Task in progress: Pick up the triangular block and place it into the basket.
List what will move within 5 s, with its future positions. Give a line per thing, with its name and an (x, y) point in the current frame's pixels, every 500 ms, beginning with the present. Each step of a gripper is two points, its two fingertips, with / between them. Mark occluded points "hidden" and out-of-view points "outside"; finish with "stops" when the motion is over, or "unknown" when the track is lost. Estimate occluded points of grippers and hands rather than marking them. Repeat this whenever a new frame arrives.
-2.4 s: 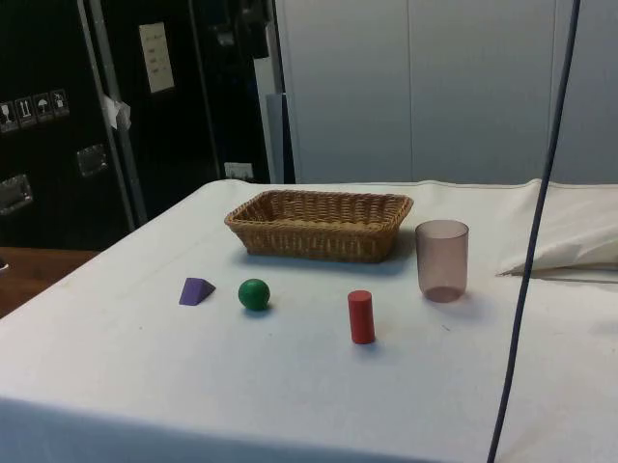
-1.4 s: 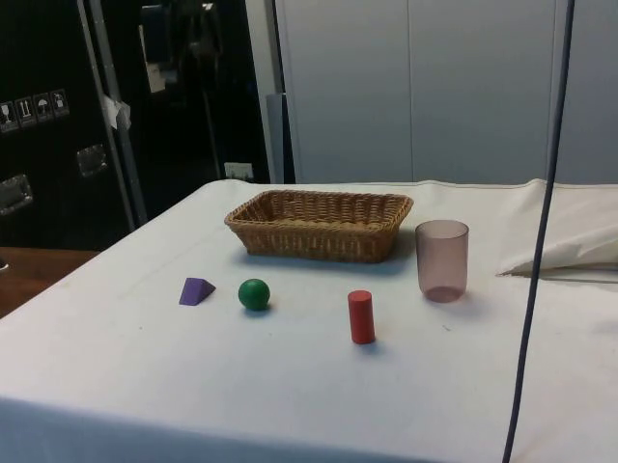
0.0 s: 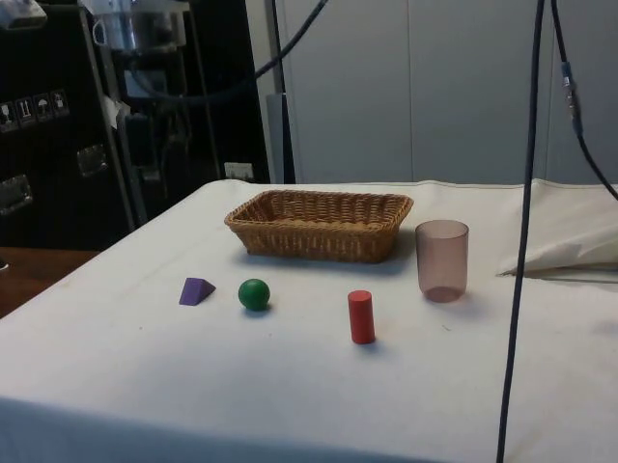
black two-finger gripper: (174, 177)/(154, 197) (176, 187)/(164, 207) (178, 196)/(173, 217) (183, 207)/(185, 228) (183, 218)/(190, 239) (183, 231)/(197, 254) (184, 241)/(204, 264) (181, 249)/(205, 271) (179, 257)/(209, 276) (176, 264)/(211, 281) (172, 272)/(211, 286)

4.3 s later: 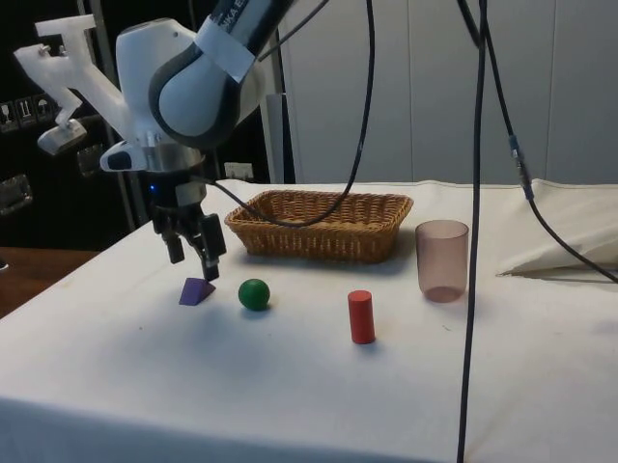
purple triangular block: (196, 291) (196, 291) (196, 291) (196, 291) (196, 291) (188, 278) (186, 255) (196, 230) (223, 212) (250, 199) (277, 193)
black two-finger gripper: (178, 261)/(211, 279) (173, 269)/(211, 284) (173, 275)/(210, 288) (178, 280)/(207, 291) (183, 285)/(205, 293) (178, 272)/(198, 279) (177, 249)/(195, 256) (187, 224)/(204, 231) (215, 207)/(233, 214) (242, 195)/(260, 201) (269, 189)/(286, 194)

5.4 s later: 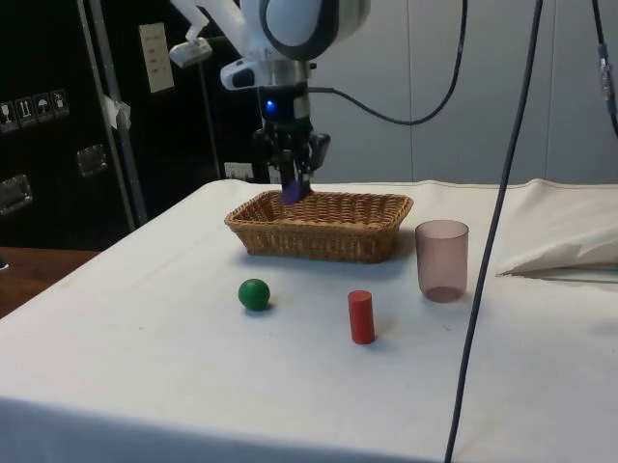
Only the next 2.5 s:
purple triangular block: (295, 193) (308, 203) (313, 212) (309, 219) stops
black two-finger gripper: (288, 189)/(304, 194) (300, 201)/(317, 206) (304, 206)/(328, 213) (297, 203)/(338, 212) (288, 188)/(333, 198) (274, 163)/(318, 174)

